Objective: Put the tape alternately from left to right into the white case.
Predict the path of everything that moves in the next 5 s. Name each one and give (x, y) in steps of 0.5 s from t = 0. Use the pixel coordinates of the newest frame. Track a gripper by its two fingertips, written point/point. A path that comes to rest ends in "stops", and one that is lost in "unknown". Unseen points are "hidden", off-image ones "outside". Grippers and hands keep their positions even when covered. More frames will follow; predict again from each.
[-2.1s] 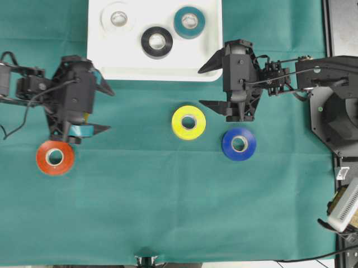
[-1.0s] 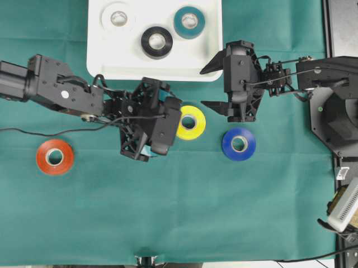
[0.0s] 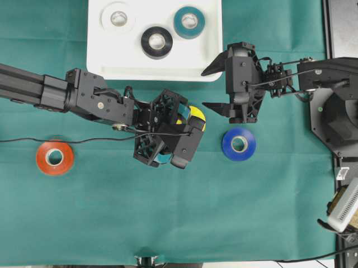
yellow tape roll: (189, 122) (186, 124) (182, 125) (178, 126) (170, 119) (142, 86) (118, 58) (117, 52) (120, 52) (124, 52) (124, 52)
robot's left gripper: (189, 122)/(175, 153) (188, 127)/(178, 149) (186, 134)/(181, 143) (178, 136)/(174, 145) (171, 132)/(167, 142) (143, 90)/(140, 101) (118, 61)/(117, 71) (116, 56)/(115, 67) (117, 43)/(113, 81) (116, 43)/(113, 81) (108, 59)/(102, 99)

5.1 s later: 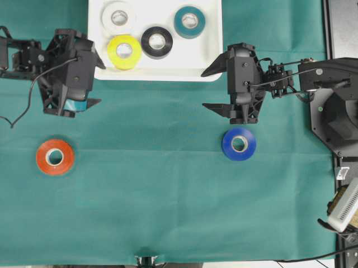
blue tape roll: (239, 144) (239, 144) (239, 144) (239, 144) (239, 144) (239, 144) (239, 144) (239, 144) (235, 142) (230, 139) (225, 136)
robot's left gripper: (106, 64)/(100, 103) (99, 89)/(94, 128) (101, 89)/(95, 128) (103, 88)/(97, 128) (106, 87)/(101, 127) (106, 87)/(101, 127) (106, 88)/(101, 128) (105, 88)/(100, 128) stops
robot's right gripper: (204, 109)/(206, 75) (204, 109)/(206, 75) (207, 114)/(208, 79) (228, 132)/(226, 98) (243, 137)/(239, 102) (244, 146)/(241, 114) (240, 148)/(238, 116) (237, 143)/(236, 121) (235, 135)/(235, 131) (228, 133)/(228, 130) (226, 127)/(225, 124)

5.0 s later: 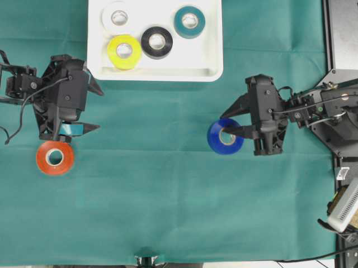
blue tape roll: (225, 136) (202, 97) (181, 57) (164, 30) (161, 16) (160, 8) (159, 10) (158, 13) (157, 15) stops
robot's right gripper: (226, 128)/(226, 124) (205, 89)/(205, 85) (183, 49)/(184, 45) (166, 18)/(168, 15) outside outside outside (157, 7)/outside (156, 9)/outside (163, 40)/(176, 9) (172, 78)/(180, 44)

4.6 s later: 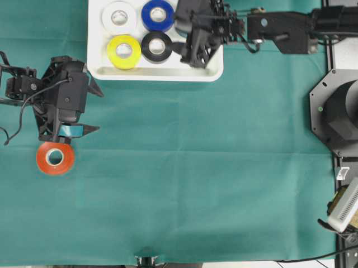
robot's left gripper: (104, 92)/(98, 131) (104, 92)/(98, 131) (104, 92)/(98, 131) (102, 96)/(95, 136) (84, 113)/(72, 152) (67, 117)/(57, 155) (66, 121)/(56, 158) (67, 124)/(56, 160) (68, 130)/(60, 155) (65, 139)/(62, 148) (70, 142)/(67, 152)
robot's right gripper: (165, 49)/(177, 17) (175, 86)/(181, 51) (187, 118)/(187, 83) stops

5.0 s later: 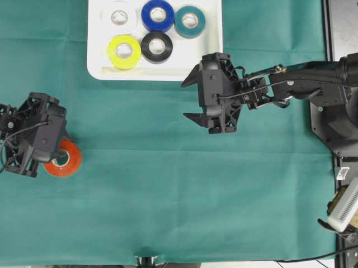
red tape roll: (62, 158) (63, 159) (83, 126) (113, 97) (145, 68) (169, 51) (178, 50) (184, 49) (187, 49) stops
robot's left gripper: (70, 142)/(67, 151) (72, 141)/(69, 151) (87, 108)/(86, 117) (115, 79)/(114, 88) (149, 48)/(150, 57) (172, 32)/(173, 42) (180, 31)/(181, 40) (179, 20)/(182, 50) (179, 17)/(181, 53) (159, 29)/(161, 66) (138, 45)/(138, 83)
robot's right gripper: (185, 120)/(185, 84) (185, 121)/(185, 85) (185, 122)/(185, 86) (186, 124)/(185, 89) (186, 127)/(185, 92) stops

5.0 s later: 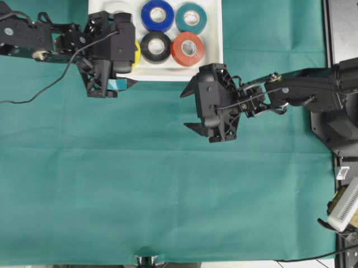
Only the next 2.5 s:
robot's left gripper: (138, 46)/(137, 83) (122, 68)/(118, 104) (97, 82)/(92, 119) (90, 84)/(85, 121) (86, 83)/(81, 121) (78, 79)/(73, 118)

